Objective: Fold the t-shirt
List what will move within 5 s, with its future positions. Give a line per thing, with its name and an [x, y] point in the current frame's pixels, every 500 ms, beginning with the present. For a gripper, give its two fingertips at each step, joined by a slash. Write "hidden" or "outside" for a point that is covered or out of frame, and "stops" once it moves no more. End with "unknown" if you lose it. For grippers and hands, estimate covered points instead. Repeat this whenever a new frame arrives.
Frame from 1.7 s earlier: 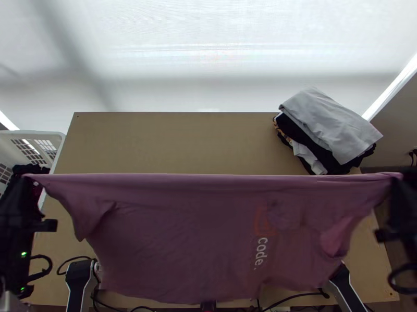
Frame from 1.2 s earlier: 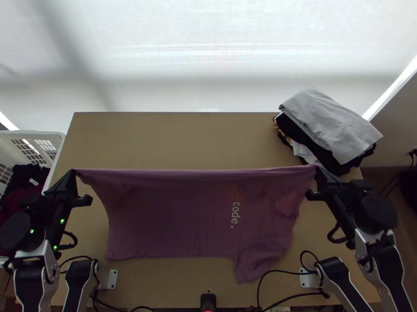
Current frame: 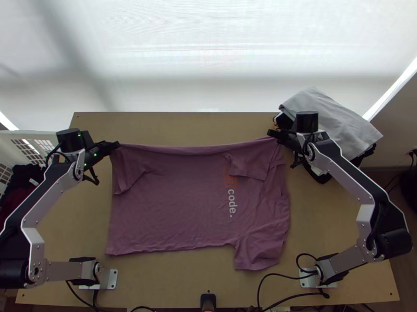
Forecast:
purple t-shirt: [202, 200] [202, 201] [202, 201] [202, 201] [203, 206] stops
robot's left gripper: [100, 146]/[121, 139] [105, 148]/[125, 139] [107, 154]/[127, 145] [104, 161]/[123, 151] [106, 180]/[126, 171] [105, 185]/[126, 178] [115, 183]/[115, 183] [109, 183]/[109, 183] [105, 180]/[105, 180] stops
robot's right gripper: [280, 133]/[280, 133] [279, 132]/[279, 132] [279, 131]/[279, 131] [284, 142]/[284, 142] [285, 156]/[285, 156] [286, 174]/[286, 174] [293, 180]/[293, 180] [302, 203]/[302, 203] [294, 226]/[294, 226] [291, 237]/[291, 237] [283, 235]/[283, 235]

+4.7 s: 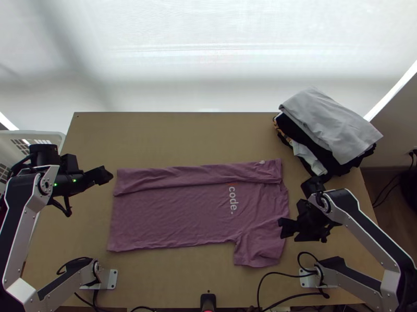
purple t-shirt: [203, 209] [203, 209] [203, 209] [203, 209] [203, 209] [203, 209] [203, 209] [203, 209] [204, 206] [204, 200] [203, 191]
robot's left gripper: [104, 179]/[104, 179] [103, 181]/[103, 181] [102, 203]/[102, 203] [103, 239]/[103, 239] [107, 247]/[107, 247] [111, 247]/[111, 247] [111, 249]/[111, 249] [109, 248]/[109, 248] [109, 233]/[109, 233] [95, 213]/[119, 215] [92, 192]/[116, 192]
robot's right gripper: [287, 238]/[287, 238] [283, 237]/[283, 237] [283, 237]/[283, 237] [283, 237]/[283, 237] [283, 237]/[283, 237] [283, 237]/[283, 237] [283, 236]/[283, 236] [284, 234]/[284, 234] [287, 224]/[287, 224] [292, 210]/[292, 210] [291, 194]/[291, 194]

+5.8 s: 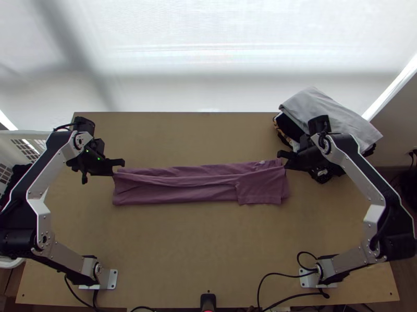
purple t-shirt: [203, 184] [203, 182] [203, 181] [203, 181] [203, 181] [203, 181] [204, 181] [197, 182] [175, 182] [184, 178] [195, 177]
robot's left gripper: [101, 175]/[124, 173] [104, 169]/[127, 166] [118, 166]/[118, 166] [115, 159]/[115, 159] [115, 177]/[115, 177] [116, 184]/[116, 184] [123, 184]/[123, 184] [130, 184]/[130, 184] [93, 184]/[93, 184] [134, 159]/[134, 159] [163, 153]/[163, 153]
robot's right gripper: [285, 165]/[285, 165] [280, 160]/[280, 160] [281, 155]/[281, 155] [283, 139]/[283, 139] [286, 125]/[286, 125] [294, 114]/[294, 114] [297, 110]/[297, 110] [299, 109]/[299, 109] [300, 109]/[300, 109] [299, 113]/[299, 113] [297, 120]/[297, 120]

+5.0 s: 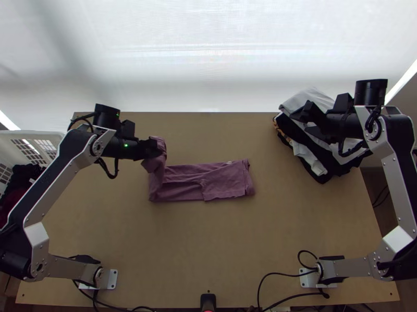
purple t-shirt: [195, 177] [202, 179] [205, 180] [207, 180] [207, 180] [207, 180] [207, 180] [207, 180] [205, 180] [208, 167] [249, 118]
robot's left gripper: [163, 153]/[163, 153] [191, 162]/[191, 162] [210, 166]/[210, 166] [226, 166]/[226, 166] [218, 147]/[218, 147] [208, 147]/[208, 147] [206, 147]/[206, 147] [205, 146]/[205, 146] [203, 145]/[203, 145] [200, 143]/[200, 143] [187, 134]/[187, 134]
robot's right gripper: [297, 120]/[297, 120] [303, 119]/[303, 119] [303, 121]/[303, 121] [296, 132]/[296, 132] [265, 158]/[265, 158] [249, 175]/[249, 175] [245, 180]/[245, 180] [235, 179]/[235, 179] [228, 178]/[228, 178] [227, 155]/[227, 155] [251, 101]/[251, 101]

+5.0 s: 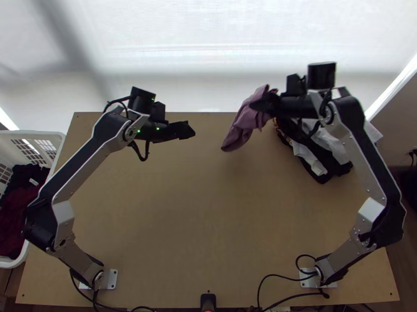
purple t-shirt: [249, 118] [274, 85] [309, 67] [325, 68] [315, 78] [321, 89] [328, 101] [333, 111] [333, 113] stops
robot's left gripper: [187, 134]/[187, 134] [174, 136]/[174, 136] [169, 136]/[169, 136] [169, 136]/[169, 136] [169, 136]/[169, 136] [169, 135]/[169, 135] [170, 132]/[170, 132] [170, 132]/[170, 132] [170, 132]/[170, 132] [152, 122]/[152, 122] [136, 116]/[136, 116]
robot's right gripper: [251, 101]/[251, 101] [282, 60]/[282, 60] [322, 44]/[322, 44] [337, 44]/[337, 44] [329, 54]/[329, 54] [341, 77]/[341, 77] [356, 93]/[356, 93] [390, 120]/[390, 120] outside [383, 89]/[383, 89] [359, 119]/[359, 119]

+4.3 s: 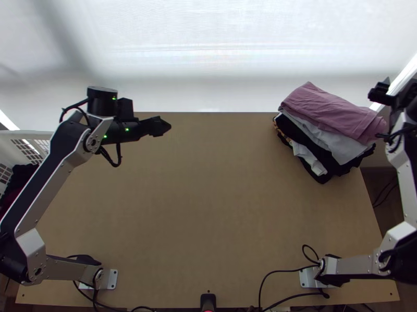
robot's left gripper: [163, 127]/[163, 127] [139, 116]/[139, 116] [124, 112]/[124, 112] [91, 101]/[91, 101] [65, 99]/[65, 99] [35, 95]/[35, 95] [2, 136]/[2, 136] [32, 167]/[32, 167] [53, 181]/[53, 181] [68, 187]/[68, 187] [71, 189]/[71, 189]
robot's right gripper: [404, 78]/[404, 78] [362, 115]/[362, 115] [364, 102]/[364, 102] [333, 86]/[333, 86] [334, 92]/[334, 92] [387, 64]/[387, 64] [387, 116]/[387, 116] [361, 156]/[361, 156] [331, 172]/[331, 172] [314, 186]/[314, 186] [315, 186]/[315, 186]

